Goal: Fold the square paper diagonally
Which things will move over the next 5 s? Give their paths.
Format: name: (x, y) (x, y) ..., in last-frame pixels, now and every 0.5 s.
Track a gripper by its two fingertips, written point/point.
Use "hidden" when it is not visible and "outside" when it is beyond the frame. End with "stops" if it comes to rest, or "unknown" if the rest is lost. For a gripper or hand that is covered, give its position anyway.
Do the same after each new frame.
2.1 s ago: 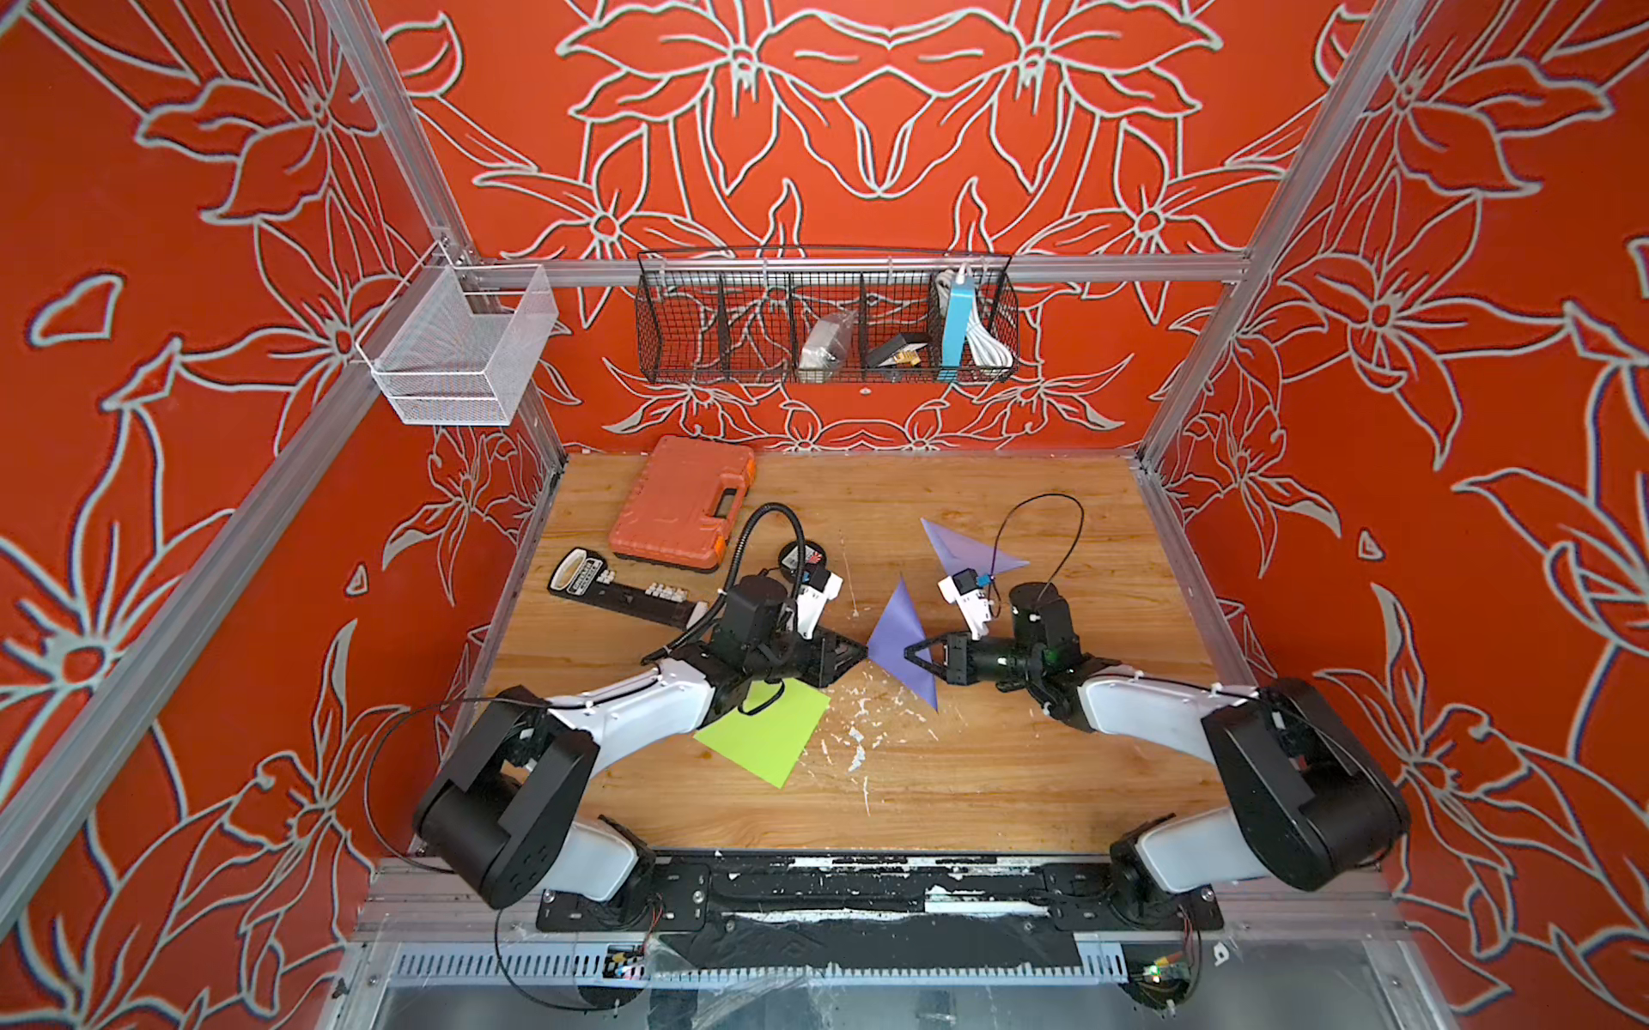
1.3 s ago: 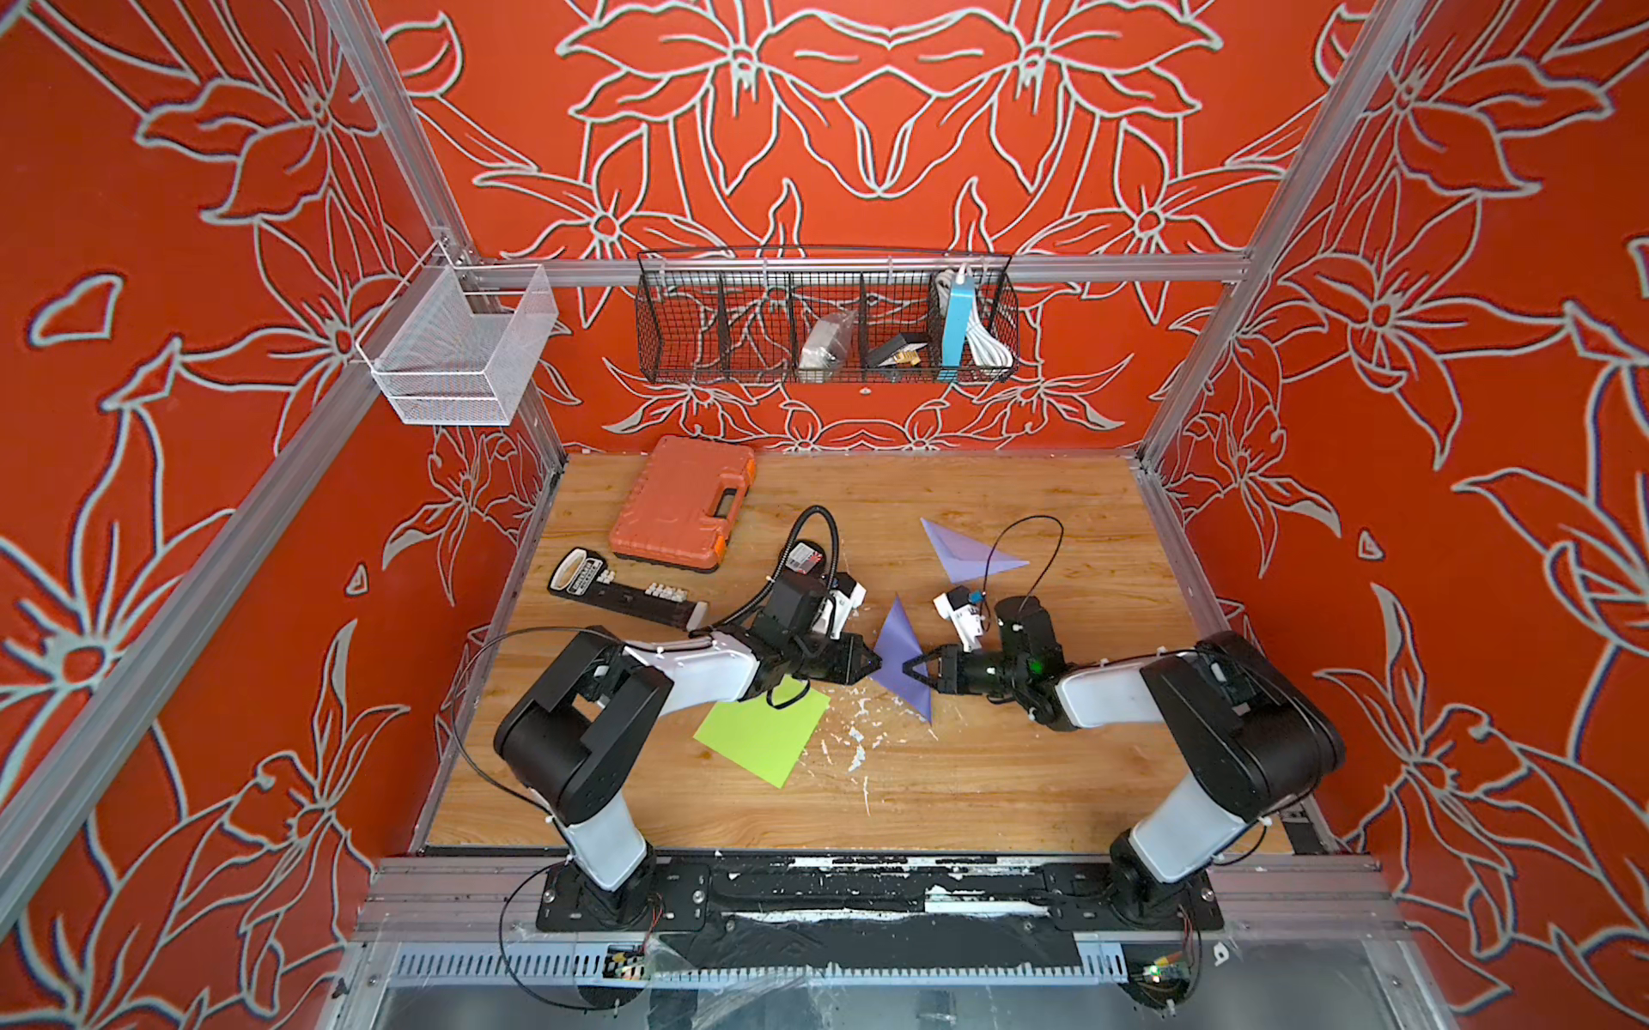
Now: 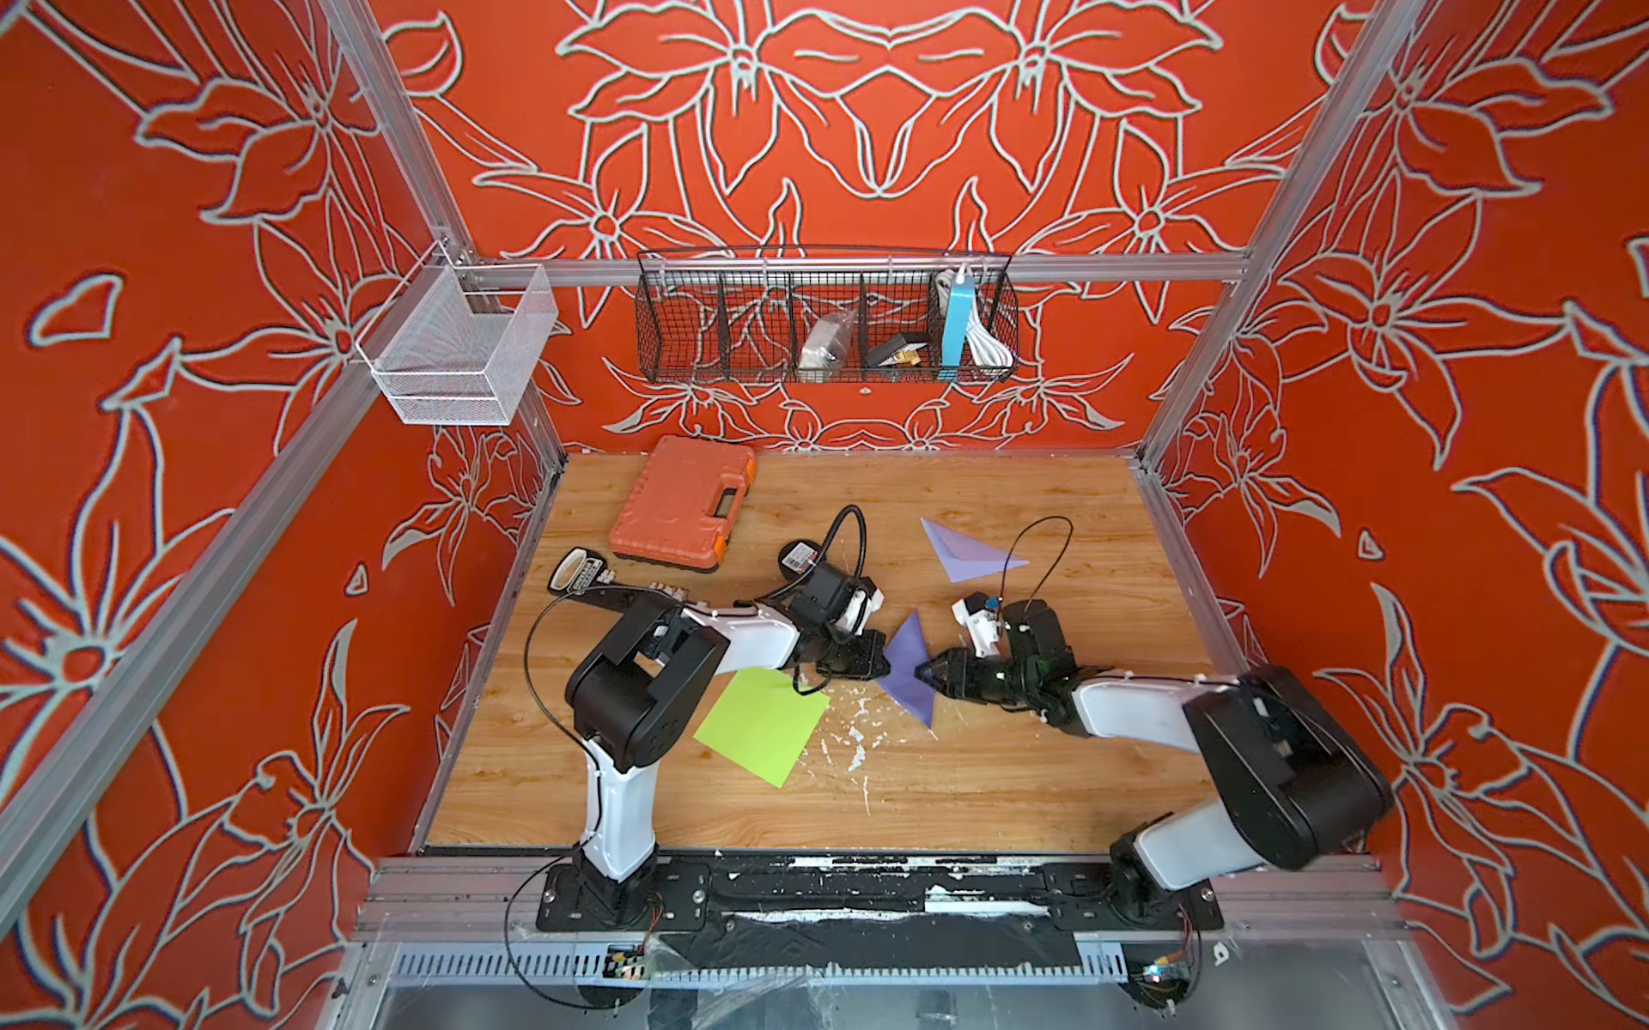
robot's right gripper: (916, 673)/(930, 676) (925, 669)/(925, 669) (918, 680)/(918, 680) (920, 655)/(920, 655) (903, 651)/(903, 651) (896, 651)/(896, 651) (897, 624)/(897, 624) (896, 618)/(896, 618) (889, 642)/(889, 642) (879, 622)/(879, 622) (881, 612)/(881, 612)

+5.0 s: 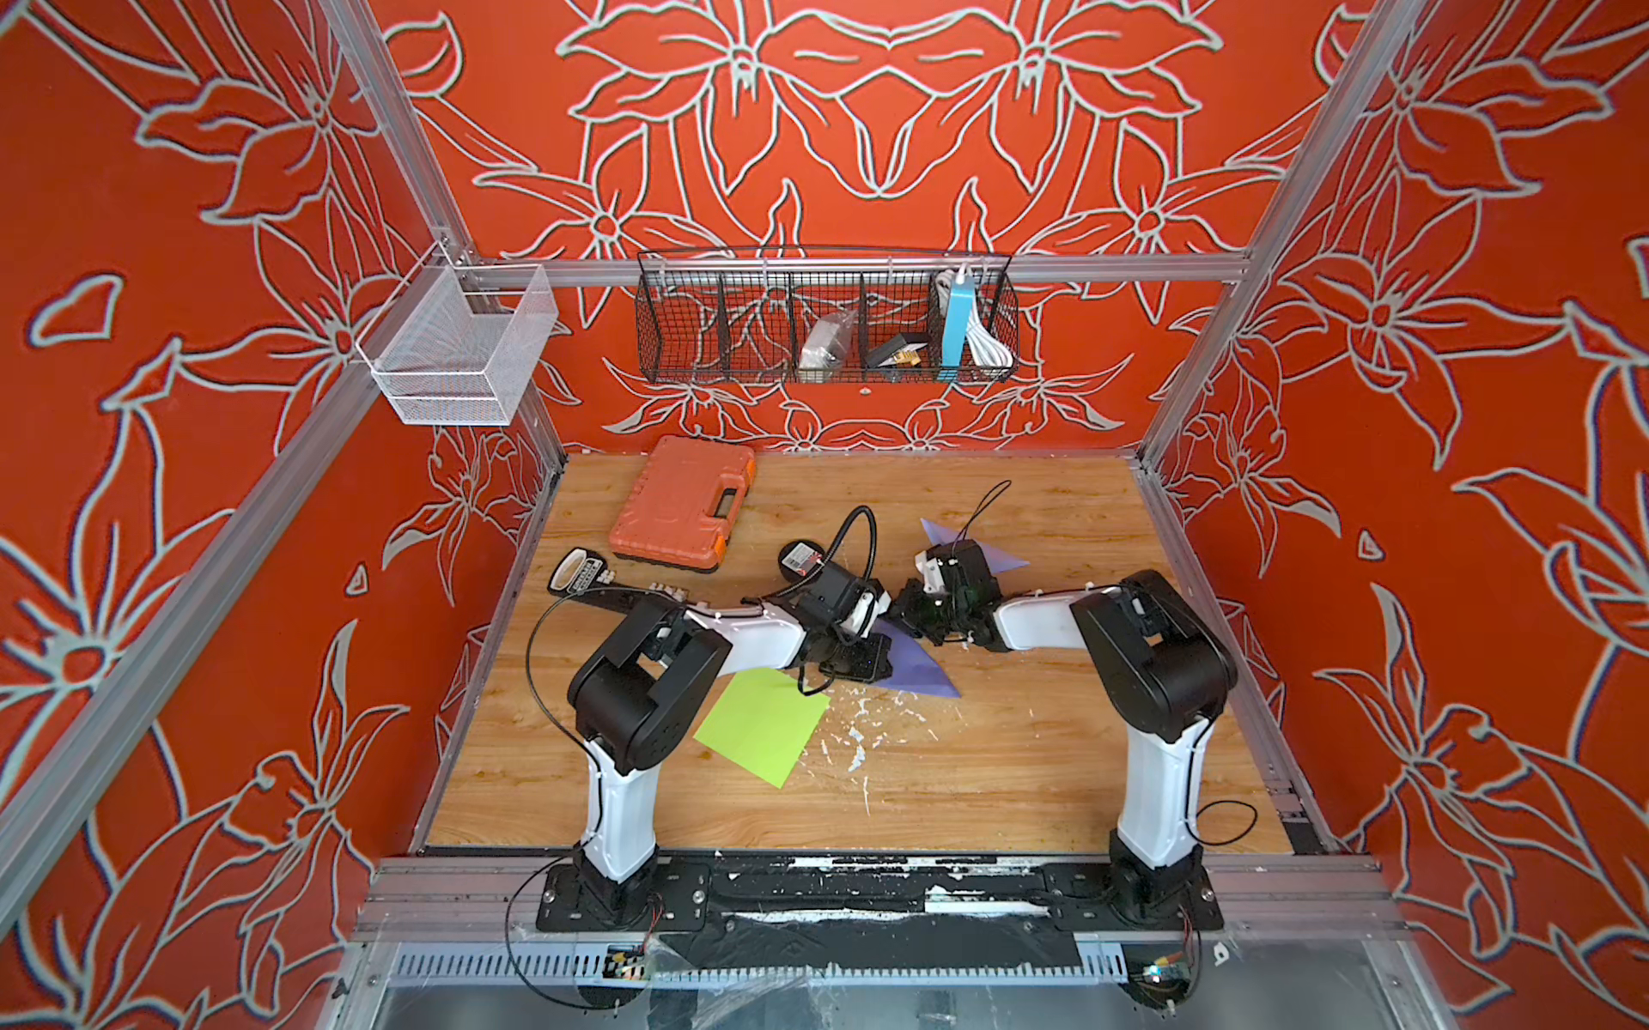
robot's right gripper: (881, 612)/(881, 612) (897, 594)/(897, 594) (910, 642)/(910, 642) (910, 665)/(910, 665) (917, 666)/(917, 666) (920, 666)/(920, 666) (906, 660)/(906, 660) (905, 662)/(905, 662) (905, 666)/(905, 666) (906, 667)/(906, 667) (898, 655)/(898, 655)

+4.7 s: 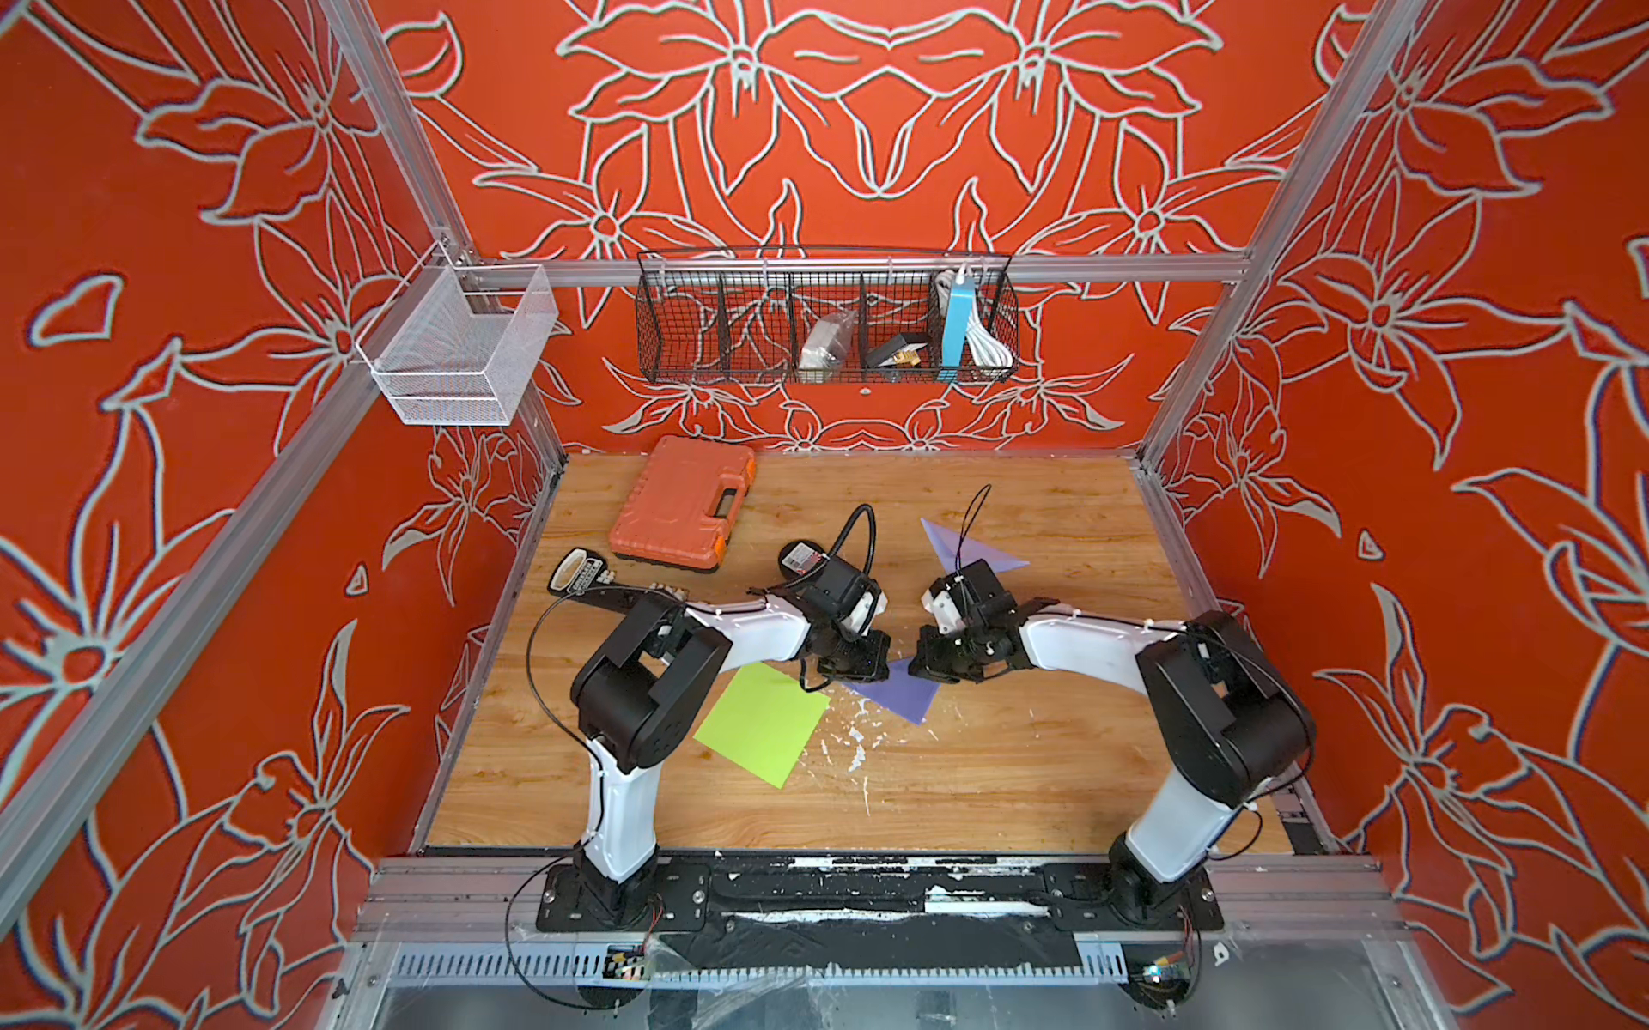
robot's left gripper: (887, 674)/(887, 674) (891, 672)/(891, 672) (890, 671)/(890, 671) (890, 671)/(890, 671) (887, 668)/(887, 668) (887, 668)/(887, 668) (887, 668)/(887, 668) (887, 668)/(887, 668) (887, 668)/(887, 668) (878, 669)/(878, 669) (853, 664)/(853, 664)
robot's right gripper: (909, 670)/(909, 670) (894, 656)/(894, 656) (906, 660)/(906, 660) (929, 650)/(929, 650) (957, 640)/(957, 640) (965, 637)/(965, 637) (928, 655)/(928, 655) (947, 655)/(947, 655) stops

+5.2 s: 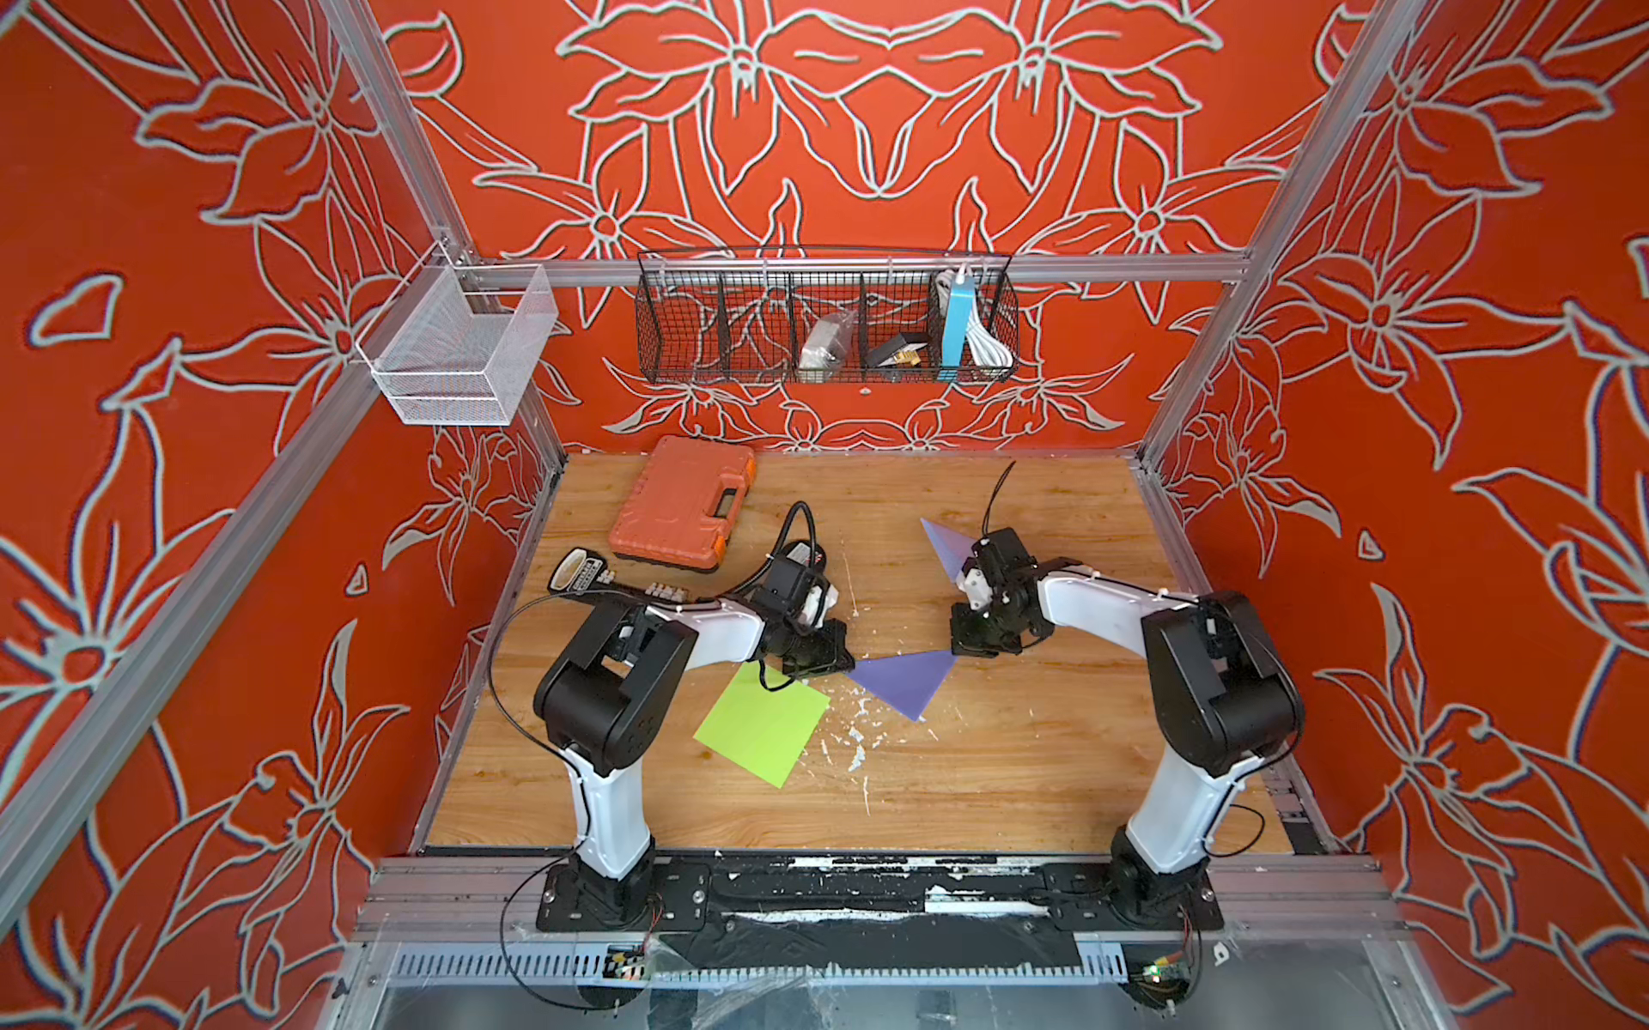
robot's right gripper: (957, 650)/(957, 650) (958, 649)/(958, 649) (885, 635)/(885, 635) (867, 659)/(867, 659) (872, 659)/(872, 659) (872, 659)/(872, 659) (866, 658)/(866, 658) (874, 653)/(874, 653) (897, 649)/(897, 649) (917, 652)/(917, 652) (931, 653)/(931, 653)

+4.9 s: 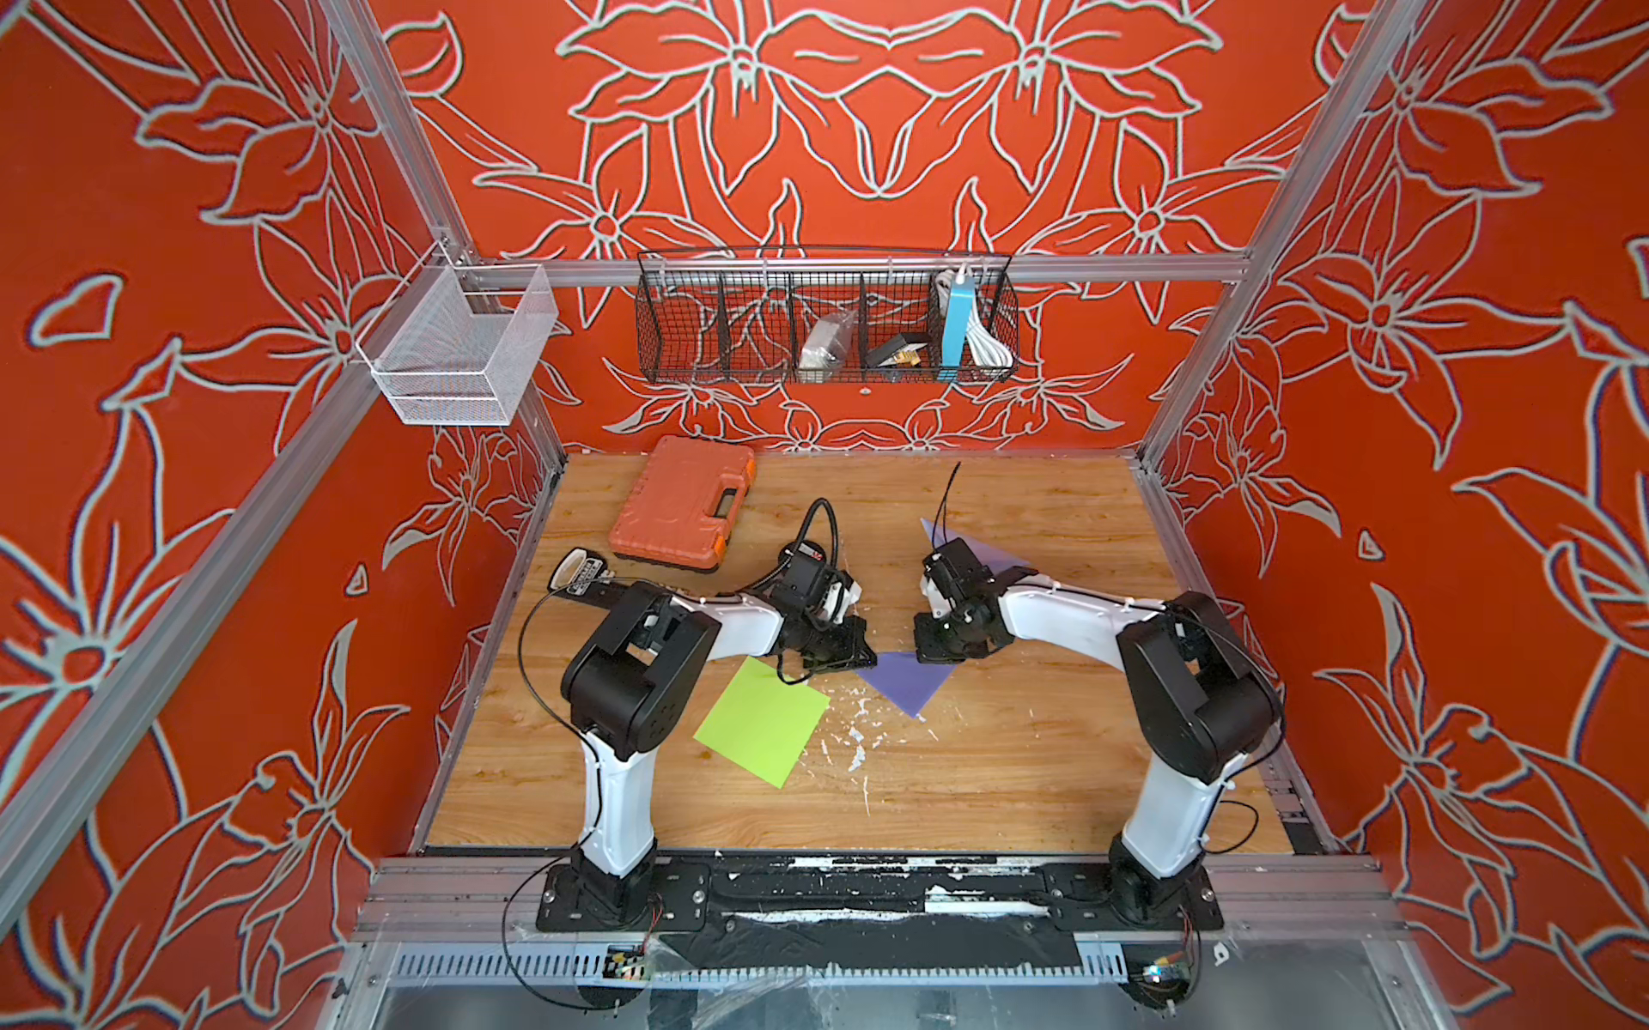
dark purple paper: (907, 677) (907, 677) (906, 677) (907, 674) (922, 659) (943, 649) (940, 649) (938, 648) (941, 641) (944, 617) (947, 605)
lime green square paper: (763, 724) (763, 724) (763, 724) (763, 724) (763, 724) (763, 723) (763, 722) (772, 718) (806, 710) (843, 707) (856, 706)
robot's left gripper: (873, 661)/(873, 661) (871, 661)/(871, 661) (860, 659)/(860, 659) (840, 653)/(840, 653) (817, 646)/(817, 646) (782, 633)/(790, 631) (747, 694)/(770, 687) (756, 719)/(776, 712) (794, 706)/(809, 702) (832, 704)/(847, 701) (841, 701)/(860, 699)
robot's right gripper: (929, 654)/(929, 654) (944, 651)/(944, 651) (958, 652)/(958, 652) (963, 650)/(963, 650) (981, 637)/(981, 637) (1005, 608)/(1005, 608) (946, 641)/(962, 642) (909, 666)/(931, 667) (901, 665)/(923, 667) (920, 655)/(942, 660) (921, 633)/(958, 640)

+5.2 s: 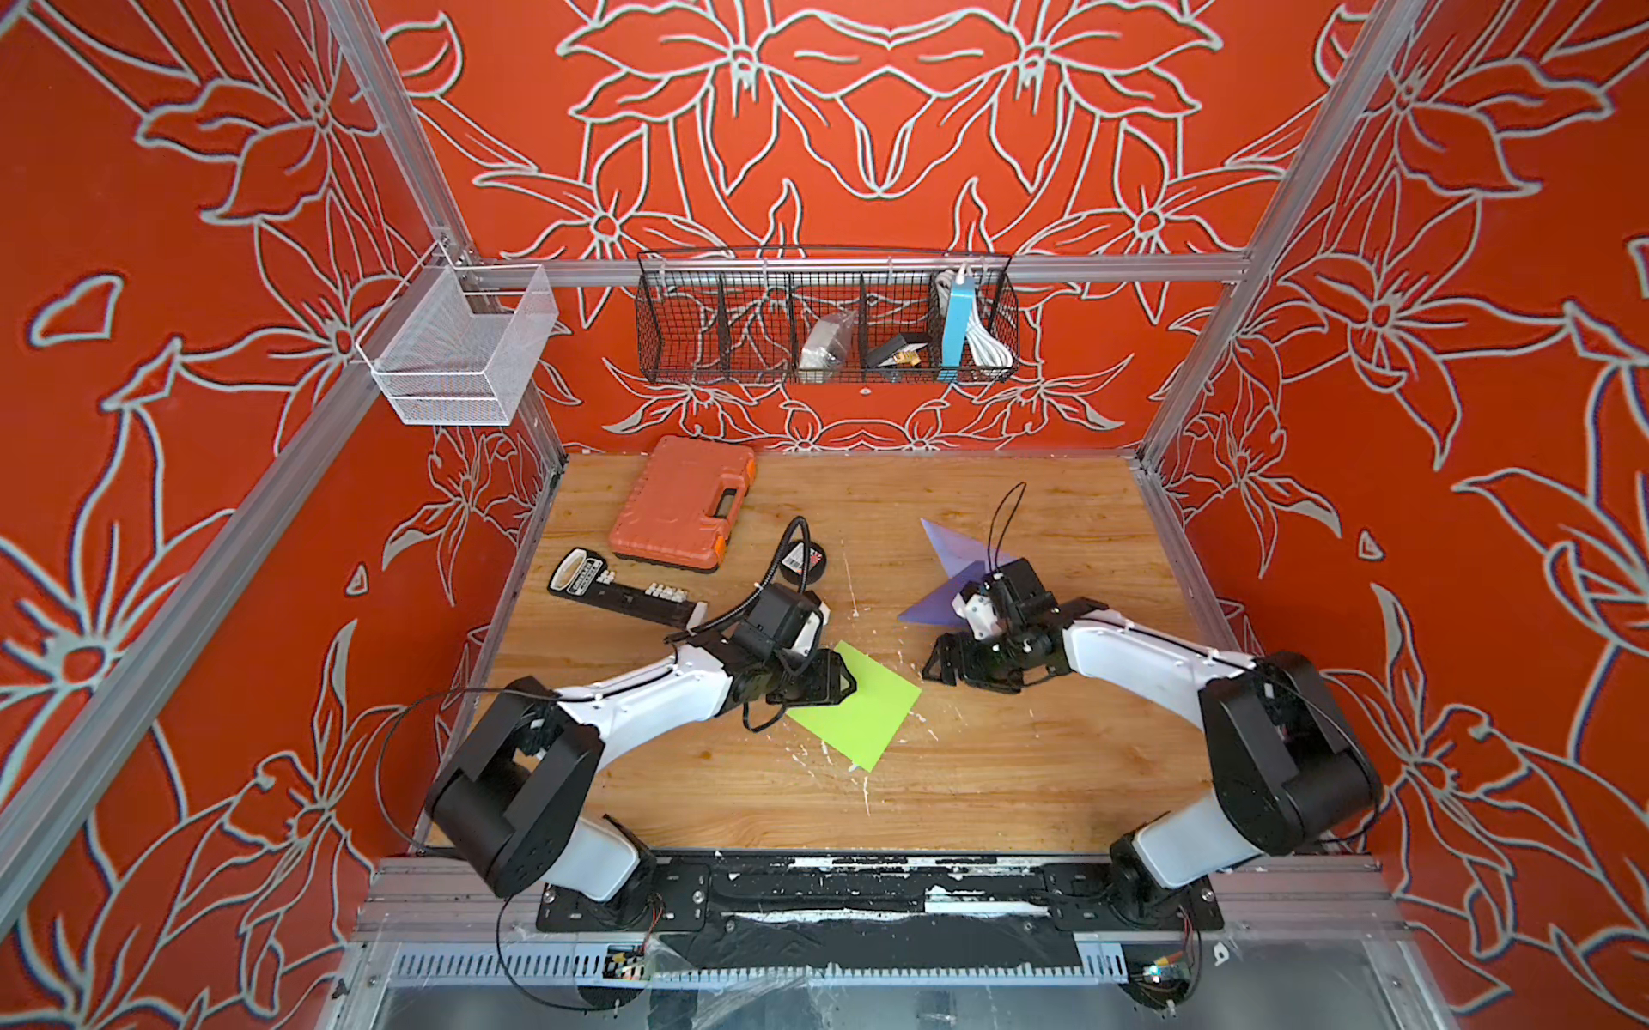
lime green square paper: (856, 706) (856, 706) (856, 706) (859, 703) (868, 695) (876, 684) (879, 684) (889, 690) (887, 689) (880, 686) (872, 683)
robot's right gripper: (925, 675)/(966, 681) (930, 686)/(969, 692) (924, 693)/(963, 701) (914, 691)/(947, 698) (891, 692)/(926, 700) (869, 686)/(909, 697) (873, 668)/(918, 682) (927, 666)/(963, 677) (915, 670)/(949, 682) (876, 677)/(912, 692) (856, 679)/(890, 696)

